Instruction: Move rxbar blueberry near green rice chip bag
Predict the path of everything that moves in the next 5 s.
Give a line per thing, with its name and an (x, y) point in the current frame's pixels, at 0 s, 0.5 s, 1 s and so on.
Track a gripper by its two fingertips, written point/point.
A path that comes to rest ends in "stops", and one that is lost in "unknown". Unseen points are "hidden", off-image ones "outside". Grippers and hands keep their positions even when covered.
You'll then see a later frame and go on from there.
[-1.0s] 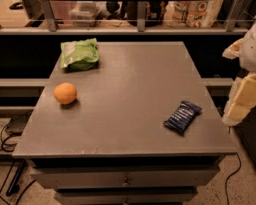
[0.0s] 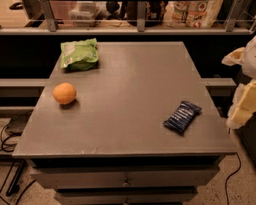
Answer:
dark blue snack bar: (183, 117) (183, 117) (183, 117) (183, 117) (183, 117) (183, 117) (183, 117) (183, 117) (182, 117) (180, 116) (174, 113)
robot gripper: (231, 125)/(223, 61) (214, 130)/(208, 75) (203, 129)/(202, 78) (192, 130)/(196, 81) (170, 132)/(183, 88) (165, 135)/(184, 93) (166, 135)/(190, 92) (169, 130)/(187, 97) (170, 126)/(180, 105) (168, 123)/(178, 104) (164, 119)/(171, 100)

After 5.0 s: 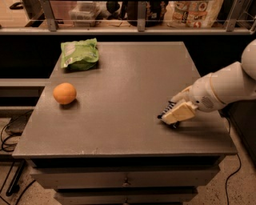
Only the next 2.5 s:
dark blue snack bar: (174, 113) (156, 99) (142, 84) stops
robot gripper: (164, 119)/(171, 100) (147, 101)/(149, 87) (130, 75)/(129, 72) (129, 74)/(127, 71) (124, 74)/(122, 70) (120, 74)/(118, 70)

